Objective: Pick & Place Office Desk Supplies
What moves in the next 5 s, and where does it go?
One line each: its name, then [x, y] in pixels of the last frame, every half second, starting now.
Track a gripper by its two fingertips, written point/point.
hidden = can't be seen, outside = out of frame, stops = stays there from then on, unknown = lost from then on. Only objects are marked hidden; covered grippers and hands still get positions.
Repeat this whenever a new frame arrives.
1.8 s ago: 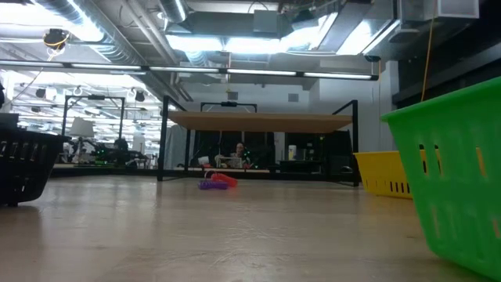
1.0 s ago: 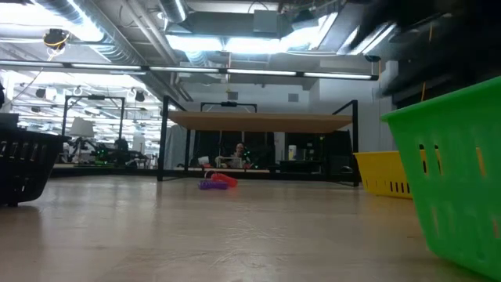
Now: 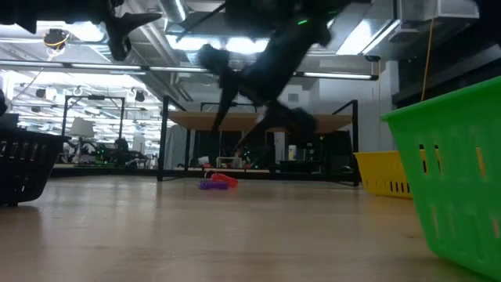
red plastic item: [224, 180] [224, 180] [224, 180] [227, 180] [229, 180] [223, 143] hidden hidden hidden hidden hidden
robot's left gripper: [161, 14]/outside [157, 11]/outside [155, 8]/outside [152, 7]/outside [152, 9]/outside [153, 8]/outside [154, 7]/outside [173, 25]/outside [197, 31]/[193, 4] [215, 17]/outside [206, 51]/[204, 24]
robot's right gripper: [208, 140]/[229, 155] [213, 155]/[234, 163] [213, 167]/[233, 175] [219, 188]/[235, 193] [234, 196]/[238, 197] [224, 157]/[225, 157] [230, 49]/[230, 50] outside outside outside outside

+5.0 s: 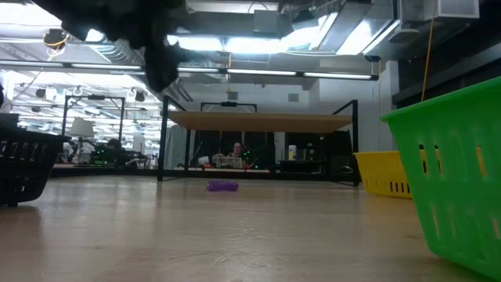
purple plastic item: [222, 186] [222, 186] [222, 186] [217, 181] [254, 149] [290, 5] hidden hidden hidden hidden hidden
robot's left gripper: [206, 51]/[204, 24] [197, 126]/[207, 117] [210, 175]/[223, 173] [204, 186]/[216, 186] [232, 168]/[233, 167] [279, 16]/[279, 13] outside outside outside outside outside
robot's right gripper: outside [381, 11]/[412, 36] [378, 16]/[408, 39] [373, 16]/[401, 39] [352, 17]/[380, 39] outside outside outside outside outside outside

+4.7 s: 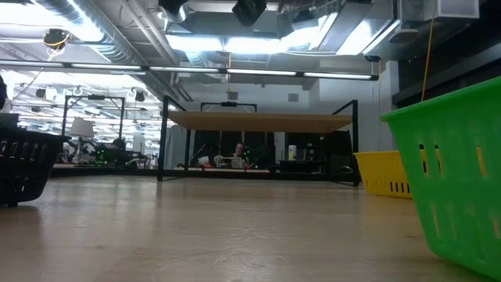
robot's left gripper: outside outside outside outside outside outside outside outside outside [117, 13]/outside [140, 74]/[137, 58]
robot's right gripper: outside outside outside outside outside outside/[429, 60] outside outside outside outside outside

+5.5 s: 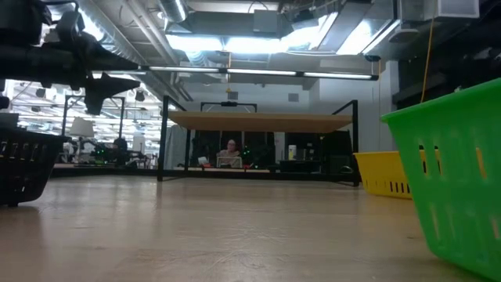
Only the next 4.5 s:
robot's left gripper: [138, 87]/[136, 72] [139, 91]/[138, 75] [135, 77]/[129, 58] [130, 76]/[121, 56] stops
robot's right gripper: [451, 53]/[426, 78] [483, 53]/[442, 76] [457, 41]/[426, 65] [407, 56]/[396, 76] stops

